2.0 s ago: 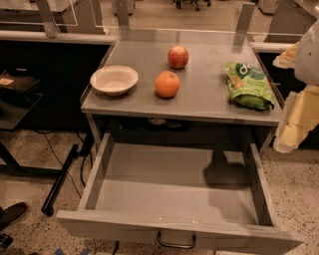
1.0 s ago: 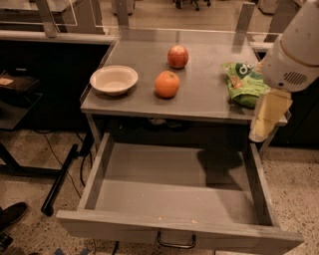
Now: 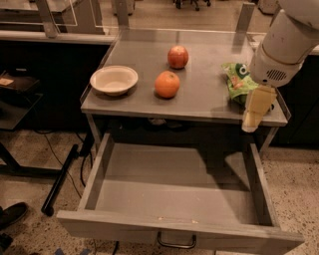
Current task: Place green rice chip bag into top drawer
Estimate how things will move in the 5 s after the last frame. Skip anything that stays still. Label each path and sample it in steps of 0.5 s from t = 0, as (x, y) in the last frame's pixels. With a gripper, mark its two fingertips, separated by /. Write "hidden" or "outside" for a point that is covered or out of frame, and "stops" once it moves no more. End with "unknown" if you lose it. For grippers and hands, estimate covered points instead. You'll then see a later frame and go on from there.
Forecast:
robot gripper: (248, 129)/(249, 69) (255, 117)/(256, 62) (262, 104)/(264, 55) (264, 99)/(266, 52) (260, 97)/(262, 52) (251, 102)/(254, 58) (245, 105)/(249, 62) (244, 103)/(244, 68) (243, 102)/(243, 72) (243, 100)/(242, 74) (242, 96)/(242, 74)

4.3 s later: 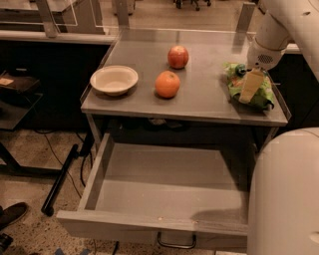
green rice chip bag: (249, 86) (247, 84) (246, 82) (244, 79) (245, 75) (246, 69) (246, 64) (247, 61) (260, 67) (269, 88) (269, 90)
robot gripper: (243, 101)/(243, 75) (242, 98)/(242, 74) (241, 94)/(241, 73) (241, 90)/(241, 72) (242, 84)/(242, 66) (243, 77)/(243, 58) (243, 71)/(243, 51) (246, 67)/(245, 47) (260, 74)/(258, 50) (269, 94)/(265, 69) (270, 95)/(266, 71)

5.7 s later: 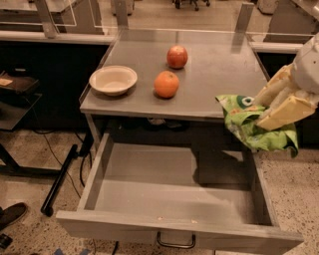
green rice chip bag: (258, 124) (251, 136) (244, 149) (221, 188) (215, 182) (204, 179) (196, 181) (191, 181) (188, 179) (187, 177) (189, 179)
robot gripper: (260, 125)/(254, 102) (253, 136)/(247, 116) (246, 147)/(240, 129) (223, 187)/(216, 170) (217, 180)/(210, 165) (206, 175)/(200, 162) (198, 177)/(193, 165) (193, 177)/(189, 166) (190, 175)/(186, 164) (188, 175)/(184, 164) (188, 180)/(184, 170)

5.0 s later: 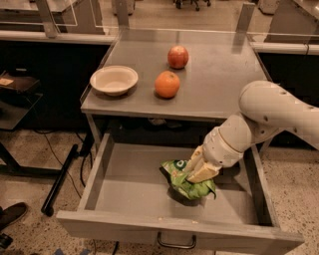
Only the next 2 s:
green rice chip bag: (189, 179) (194, 183) (196, 185) (197, 186) (197, 191)
robot gripper: (188, 180)/(184, 170) (195, 185)/(190, 177) (197, 188)/(192, 178) (200, 194)/(193, 171) (210, 212)/(196, 152)

